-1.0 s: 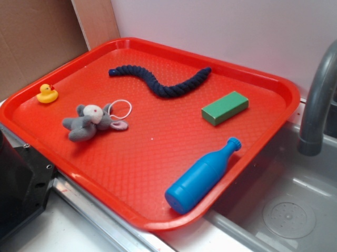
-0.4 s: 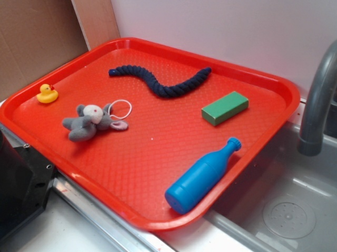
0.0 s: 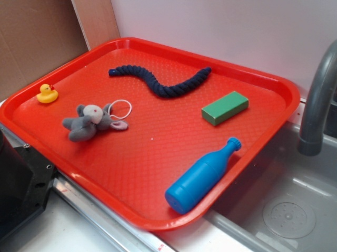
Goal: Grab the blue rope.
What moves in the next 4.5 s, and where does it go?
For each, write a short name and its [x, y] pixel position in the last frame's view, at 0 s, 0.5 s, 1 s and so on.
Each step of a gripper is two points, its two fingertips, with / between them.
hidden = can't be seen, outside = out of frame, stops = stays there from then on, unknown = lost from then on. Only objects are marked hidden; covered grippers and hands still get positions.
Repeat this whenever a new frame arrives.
dark blue rope: [159, 88] [159, 88] [159, 88] [159, 88] [159, 88] [159, 88] [155, 88] [152, 88] [148, 86] [120, 41]
robot's right gripper: outside outside [133, 7]/[114, 24] [122, 21]/[105, 39] [97, 18]/[91, 38] [146, 21]/[138, 38] [148, 68]/[138, 86] [143, 72]/[135, 89] [132, 71]/[130, 80] [99, 19]/[107, 26]

